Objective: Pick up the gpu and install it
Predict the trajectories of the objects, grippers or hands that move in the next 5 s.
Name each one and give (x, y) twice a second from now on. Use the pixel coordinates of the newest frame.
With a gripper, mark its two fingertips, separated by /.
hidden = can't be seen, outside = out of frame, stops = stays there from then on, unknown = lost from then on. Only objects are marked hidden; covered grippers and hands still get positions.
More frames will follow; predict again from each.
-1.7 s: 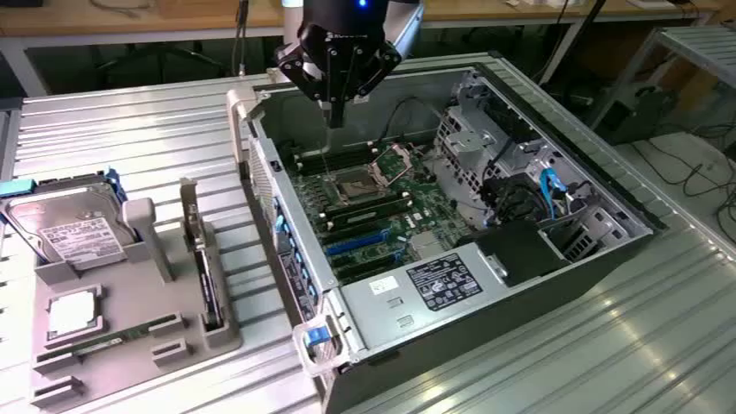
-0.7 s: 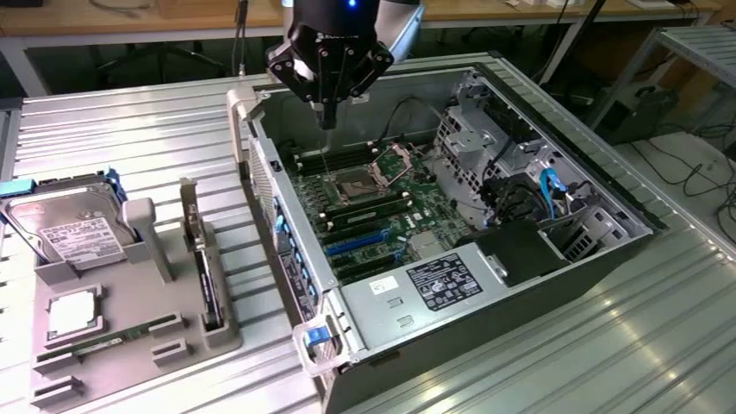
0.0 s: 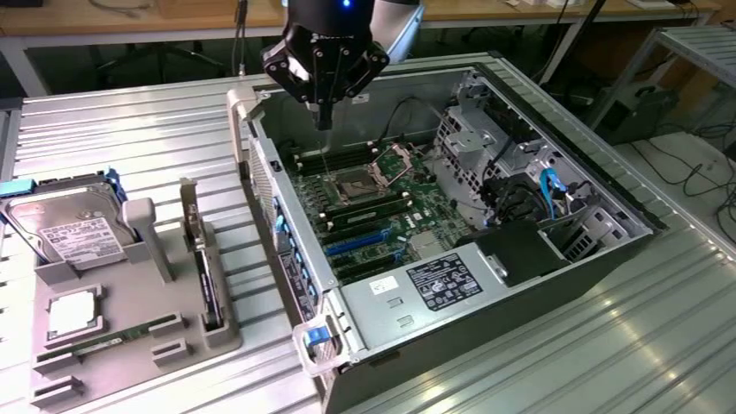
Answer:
gripper: (323, 124)/(323, 125) (321, 125)/(320, 125) (318, 125)/(317, 125) (315, 126)/(314, 126) (312, 126)/(312, 126) (310, 127)/(310, 127) (308, 127)/(308, 127) (306, 127)/(305, 128) (303, 128)/(302, 128) (299, 129)/(298, 129) (296, 129)/(296, 129)

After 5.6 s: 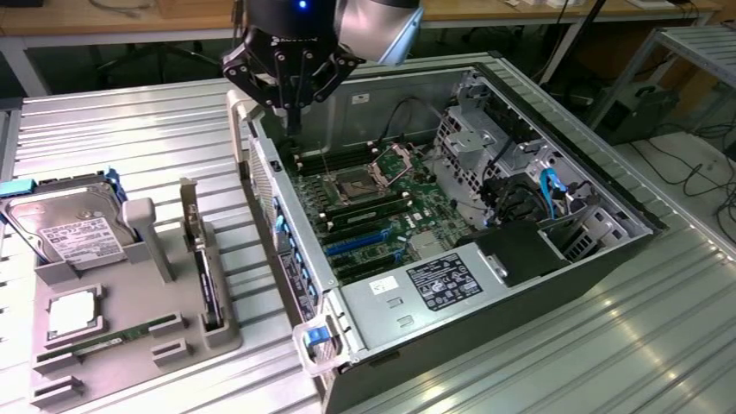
gripper: (293, 130)/(293, 130) (290, 130)/(289, 130) (287, 131)/(287, 131) (285, 131)/(285, 131) (283, 131)/(282, 132) (280, 132)/(279, 132) (276, 133)/(276, 133) (274, 133)/(273, 133) (270, 134)/(270, 134) stops

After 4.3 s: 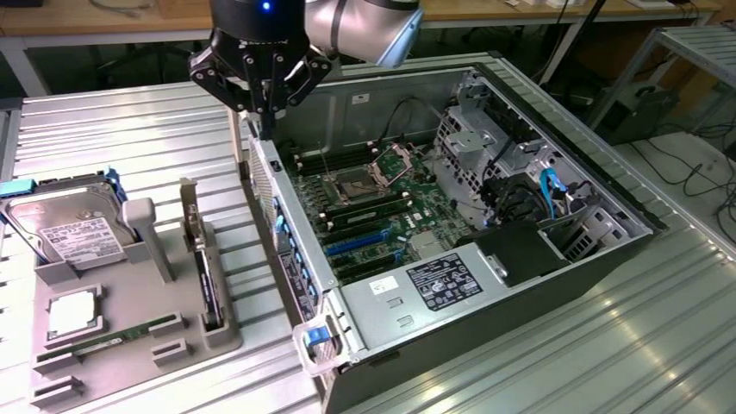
gripper: (268, 134)/(268, 134) (266, 135)/(265, 135) (263, 135)/(263, 135) (260, 136)/(260, 136) (256, 137)/(256, 137) (241, 141)/(241, 141) (232, 143)/(232, 143) (226, 146)/(225, 146) (221, 147)/(220, 148) (215, 150)/(214, 150) (208, 154)/(208, 154)

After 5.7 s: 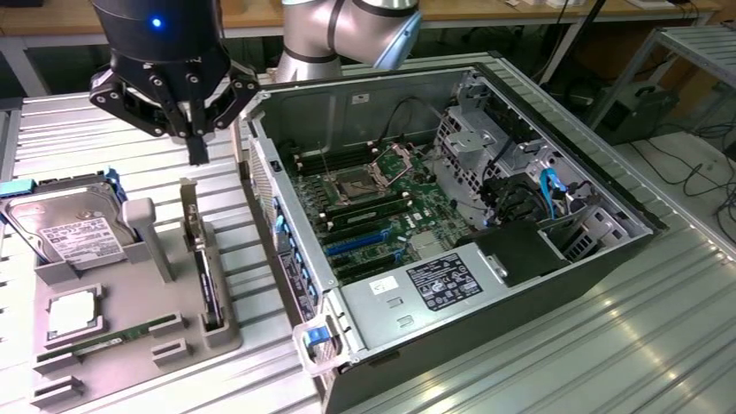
gripper: (200, 158)/(200, 158) (197, 161)/(196, 161) (192, 164)/(192, 164) (187, 167)/(187, 168) (181, 170)/(181, 171) (172, 174)/(172, 174) (160, 179)/(159, 179) (160, 179)/(159, 179) (160, 179)/(159, 179) (164, 179)/(154, 180) (178, 176)/(139, 182)

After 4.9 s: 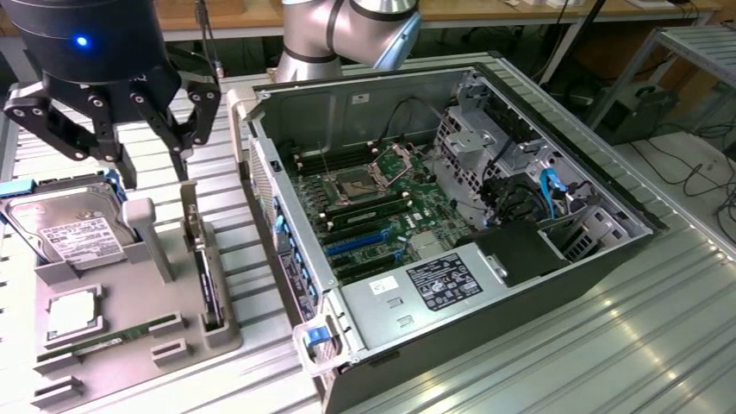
gripper: (175, 176)/(143, 181) (187, 173)/(128, 182) (191, 173)/(125, 184) (193, 175)/(127, 187) (195, 179)/(130, 191) (196, 184)/(132, 197) (197, 187)/(133, 200) stops

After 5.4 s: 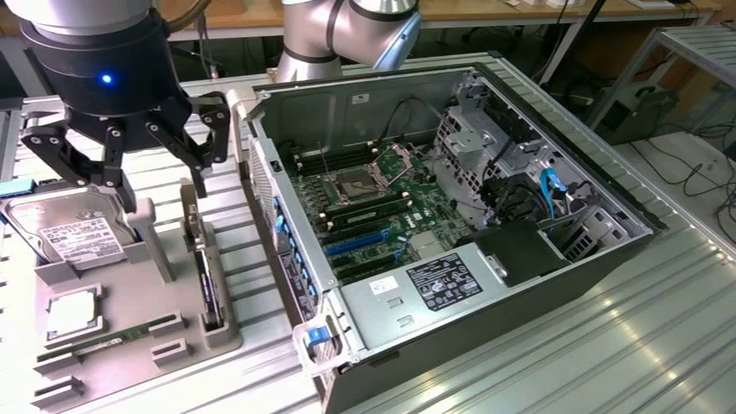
gripper: (199, 192)/(136, 205) (200, 197)/(138, 210) (201, 201)/(140, 213) (201, 203)/(141, 216) (202, 207)/(142, 219) (204, 211)/(144, 223) (205, 215)/(147, 227) (206, 220)/(149, 233) (207, 226)/(151, 238) (209, 231)/(154, 243) (210, 235)/(156, 247)

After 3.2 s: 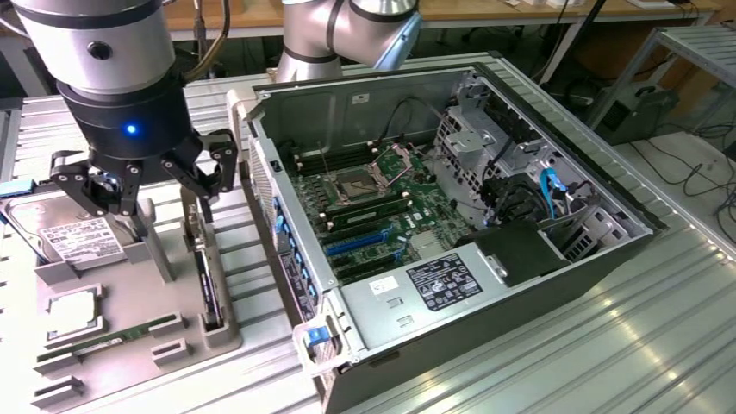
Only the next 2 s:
gripper: (206, 217)/(147, 229) (207, 223)/(150, 235) (208, 228)/(152, 240) (209, 232)/(154, 245) (211, 237)/(157, 250)

